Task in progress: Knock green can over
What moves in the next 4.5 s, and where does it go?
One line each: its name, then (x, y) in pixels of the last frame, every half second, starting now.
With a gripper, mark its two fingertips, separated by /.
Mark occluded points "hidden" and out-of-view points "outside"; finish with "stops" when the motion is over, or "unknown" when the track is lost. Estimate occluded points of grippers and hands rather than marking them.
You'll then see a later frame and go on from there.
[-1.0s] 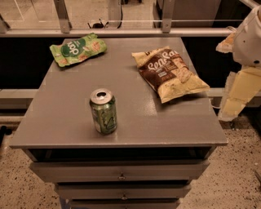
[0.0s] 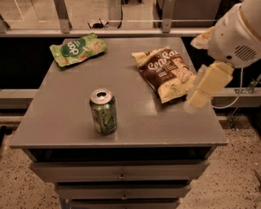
green soda can: (104, 111) (104, 111) (104, 111) (104, 111) (104, 111) (102, 106) (101, 101) (98, 94) (93, 87) (90, 87)
robot gripper: (188, 109)/(192, 43) (159, 114)/(167, 49) (131, 119)/(142, 54) (109, 123)/(122, 60) (97, 125)/(111, 66) (94, 114)/(109, 58) (90, 104)/(107, 50) (83, 91)/(103, 42) (70, 76)/(93, 30) (92, 83)/(112, 37)

